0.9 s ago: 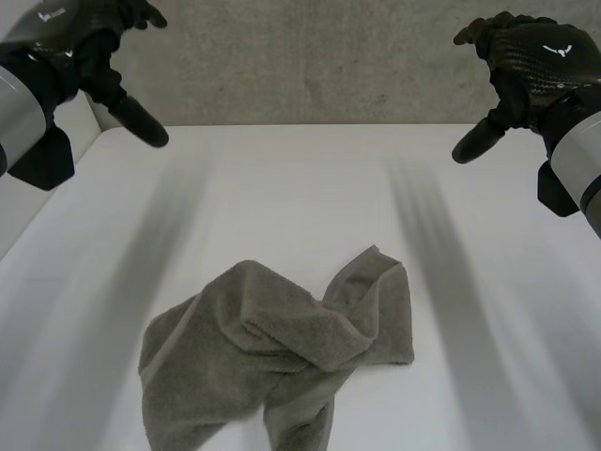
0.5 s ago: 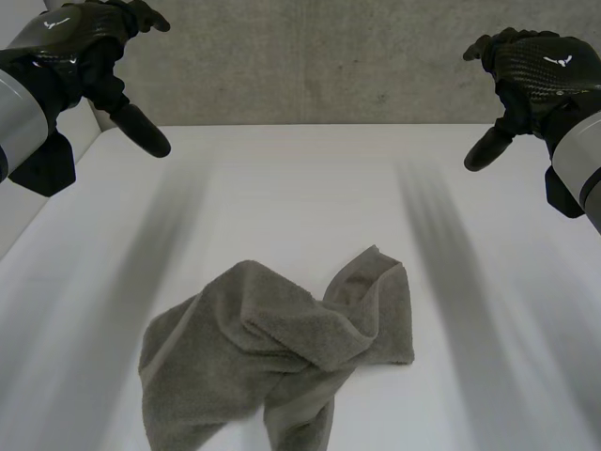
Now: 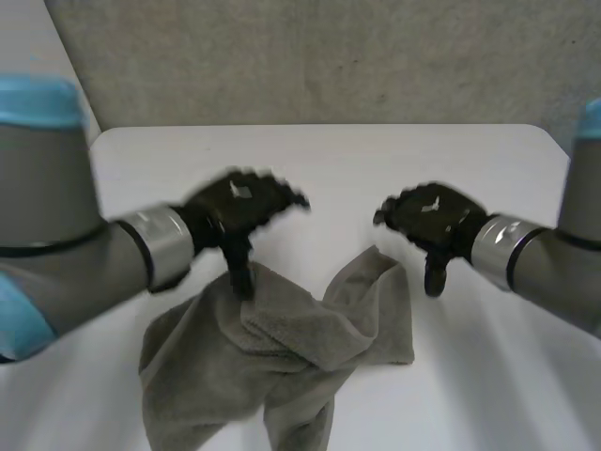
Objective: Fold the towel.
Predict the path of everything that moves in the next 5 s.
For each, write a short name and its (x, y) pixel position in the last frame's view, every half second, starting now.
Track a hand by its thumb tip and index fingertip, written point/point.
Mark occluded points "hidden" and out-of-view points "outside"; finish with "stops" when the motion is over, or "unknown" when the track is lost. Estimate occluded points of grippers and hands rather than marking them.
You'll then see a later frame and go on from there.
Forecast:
gray towel: (268, 350) (302, 218) (322, 159) (307, 259) (306, 263) (302, 266) (299, 268) (299, 268) (299, 268) (299, 268) (304, 259)
left robot hand: (246, 295)/(307, 206) (240, 196)/(276, 125) (236, 181)/(257, 125) (230, 279)/(265, 207) (215, 286)/(256, 219) (165, 336)/(205, 282) (159, 327)/(201, 263) (181, 299)/(228, 232) (180, 301)/(224, 250) (182, 299)/(220, 256) (176, 278)/(211, 237)
right robot hand: (433, 293)/(377, 222) (436, 172)/(405, 126) (425, 147)/(413, 121) (404, 299)/(385, 275) (406, 306)/(387, 284) (407, 308)/(387, 287) (405, 313)/(385, 291) (403, 318)/(382, 295) (403, 319)/(383, 296) (404, 321)/(384, 299) (419, 298)/(399, 275)

